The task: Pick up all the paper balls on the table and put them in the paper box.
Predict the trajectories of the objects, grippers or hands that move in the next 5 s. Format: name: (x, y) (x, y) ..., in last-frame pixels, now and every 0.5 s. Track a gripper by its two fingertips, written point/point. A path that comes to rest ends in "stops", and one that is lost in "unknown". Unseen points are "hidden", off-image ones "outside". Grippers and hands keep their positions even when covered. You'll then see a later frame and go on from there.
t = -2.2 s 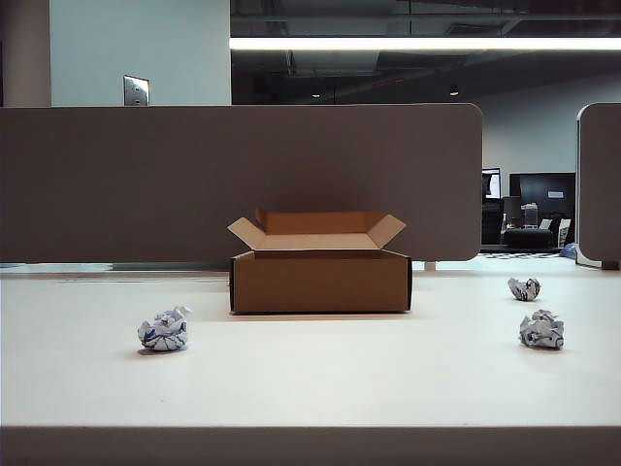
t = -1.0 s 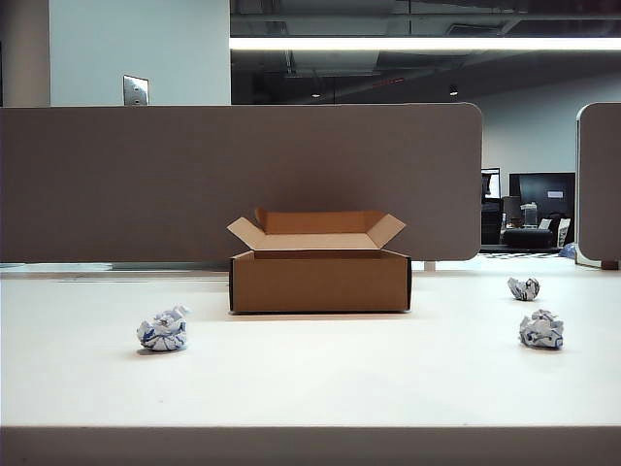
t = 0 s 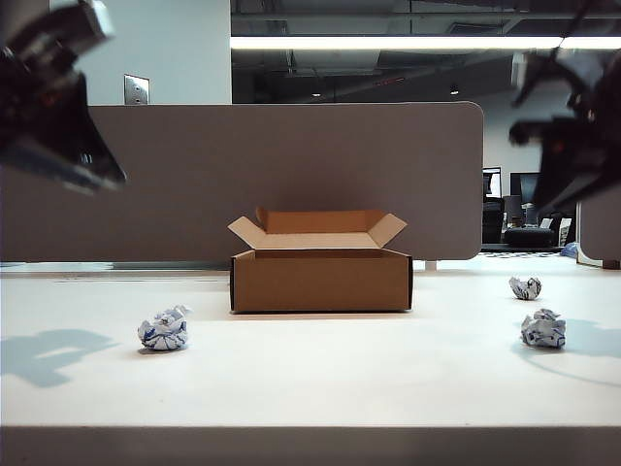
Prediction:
crumpled paper ball: (163, 330) (163, 330) (163, 330) (163, 330) (163, 330) (163, 330) (161, 330) (163, 325) (184, 287) (220, 204) (261, 158)
crumpled paper ball: (541, 330) (541, 330) (541, 330) (541, 330) (541, 330) (541, 330) (544, 330) (549, 330) (551, 330) (492, 236) (407, 174)
robot's left gripper: (93, 183)/(119, 177) (132, 267)/(158, 273) (165, 273)/(192, 285) (154, 300)/(182, 316) (159, 325)/(186, 342) (163, 327)/(191, 343) (166, 327)/(188, 339) (166, 327)/(188, 338) (190, 283)/(210, 289) (220, 200)/(241, 202) (257, 147)/(278, 144)
robot's right gripper: (539, 202)/(554, 200) (506, 231)/(572, 234) (508, 290)/(577, 294) (485, 295)/(553, 296) (491, 325)/(560, 324) (497, 333)/(567, 332) (514, 337)/(565, 336) (524, 338)/(559, 337) (523, 337)/(557, 336) (469, 240)/(499, 242) (389, 162)/(413, 168)

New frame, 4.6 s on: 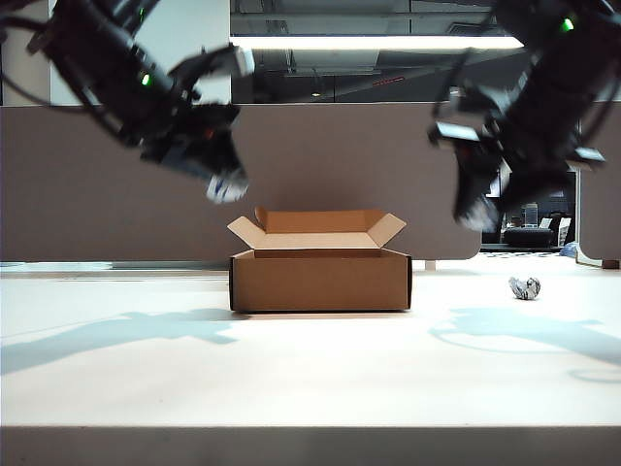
crumpled paper ball: (227, 187) (268, 151) hidden hidden hidden hidden hidden hidden hidden hidden hidden
crumpled paper ball: (478, 214) (392, 166) hidden hidden hidden hidden hidden hidden hidden hidden hidden
crumpled paper ball: (525, 288) (525, 288) (525, 288) (525, 288) (525, 288) (525, 288) (525, 288) (525, 288) (527, 288) (530, 289) (505, 261)
robot's left gripper: (225, 182)/(246, 183) (264, 145)/(285, 142) (276, 175)/(299, 170) (275, 179)/(301, 173) (176, 140)/(205, 140) (126, 151)/(159, 146) stops
robot's right gripper: (458, 218)/(486, 221) (374, 166)/(397, 172) (345, 212)/(368, 219) (336, 203)/(373, 213) (447, 222)/(486, 216) (507, 241)/(551, 239) (501, 275)/(545, 275) (502, 284)/(546, 284) (510, 292)/(548, 291) (519, 295)/(539, 294) (515, 290)/(534, 290)

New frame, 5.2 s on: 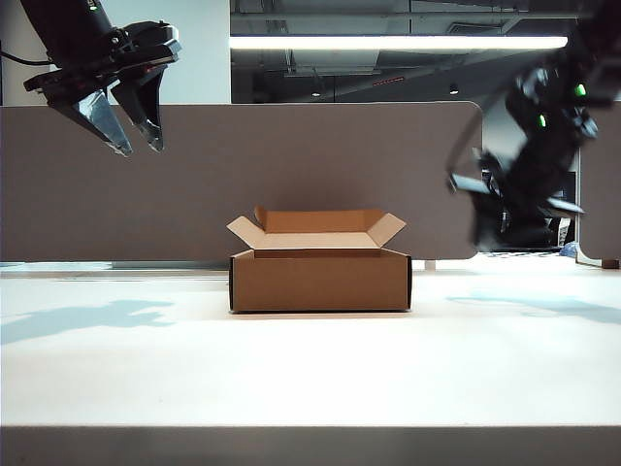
crumpled paper ball: (487, 241) (382, 212) (324, 253) hidden hidden hidden hidden hidden hidden hidden hidden
robot's left gripper: (126, 151)/(158, 146) (128, 149)/(160, 144) (127, 150)/(159, 146) (145, 123)/(153, 121) outside outside outside outside outside outside outside
robot's right gripper: (474, 248)/(490, 251) (354, 196)/(367, 203) (308, 200)/(339, 210) (349, 177)/(361, 180) (395, 63)/(395, 63) outside outside outside outside outside outside

